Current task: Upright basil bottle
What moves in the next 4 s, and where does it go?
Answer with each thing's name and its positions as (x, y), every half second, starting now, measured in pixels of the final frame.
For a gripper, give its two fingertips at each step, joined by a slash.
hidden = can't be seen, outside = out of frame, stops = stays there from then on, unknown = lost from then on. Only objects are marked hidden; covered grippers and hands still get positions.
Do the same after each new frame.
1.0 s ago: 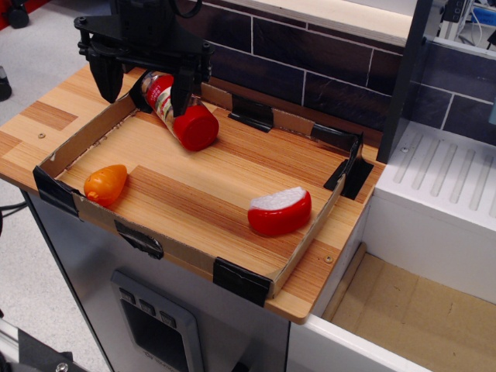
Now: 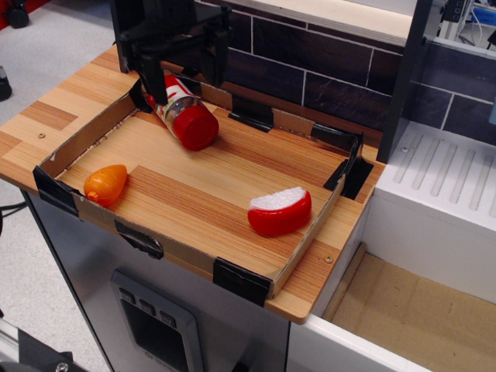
red-capped spice bottle: (178, 110) (178, 110) (178, 110) (178, 110) (174, 108) (179, 102) (193, 127) (200, 146) (201, 150)
black robot gripper: (160, 104)/(216, 86) (171, 115)/(219, 92) (179, 139)/(223, 115) (182, 155)/(224, 134) (174, 147)/(221, 129) (172, 112)/(222, 97) (169, 94)/(220, 79) (162, 92)/(218, 77) (159, 64)/(219, 46)

